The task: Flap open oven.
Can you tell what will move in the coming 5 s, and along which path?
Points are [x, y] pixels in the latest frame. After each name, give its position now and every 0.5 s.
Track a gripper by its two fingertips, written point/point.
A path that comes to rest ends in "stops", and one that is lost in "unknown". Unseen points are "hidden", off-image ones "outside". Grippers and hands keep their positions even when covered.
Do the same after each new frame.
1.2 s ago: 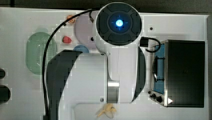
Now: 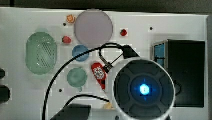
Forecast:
blue oven door with black handle: [159, 68] [159, 68] [159, 68] [159, 68] [159, 68] [159, 68] [159, 68] [159, 68] [154, 68] [146, 68] [141, 68]
gripper: [122, 85]/[115, 77] [125, 84]/[120, 79] [150, 76]/[143, 73] [162, 73]/[156, 71] [167, 73]/[161, 71] [165, 73]/[160, 72] [166, 72]/[160, 72] [160, 71]/[155, 70] [155, 68]/[149, 69] [140, 67]/[135, 68] [130, 71]/[126, 72]

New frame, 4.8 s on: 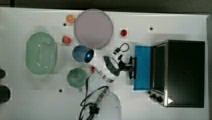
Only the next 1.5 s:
gripper: [132, 70]/[128, 70] [129, 72]/[125, 72] [118, 65]/[114, 62] [108, 52]/[104, 47]

